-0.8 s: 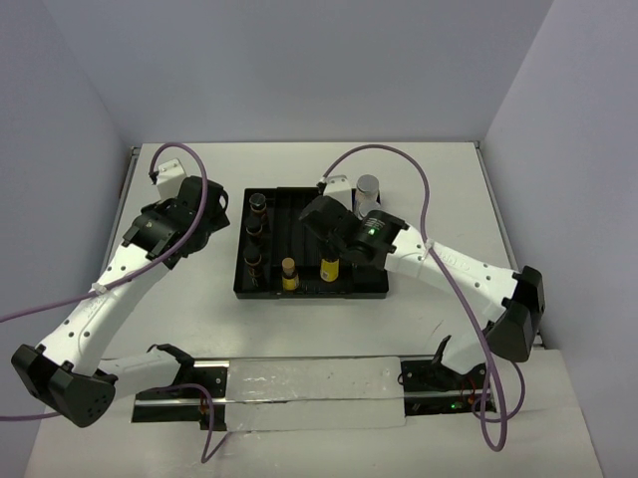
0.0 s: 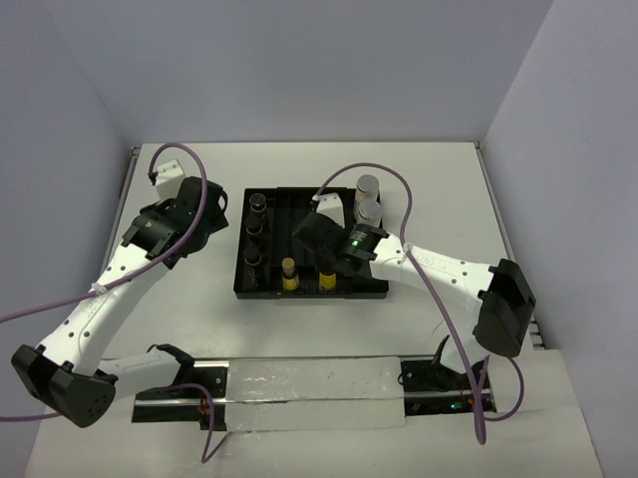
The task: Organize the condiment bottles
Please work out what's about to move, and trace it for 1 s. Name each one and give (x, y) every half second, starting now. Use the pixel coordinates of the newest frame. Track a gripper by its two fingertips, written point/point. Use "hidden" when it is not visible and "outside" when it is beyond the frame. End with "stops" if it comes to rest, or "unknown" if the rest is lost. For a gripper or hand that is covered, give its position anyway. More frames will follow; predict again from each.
robot's right gripper: (321, 259)/(333, 257) (309, 246)/(346, 241) (387, 213)/(424, 225)

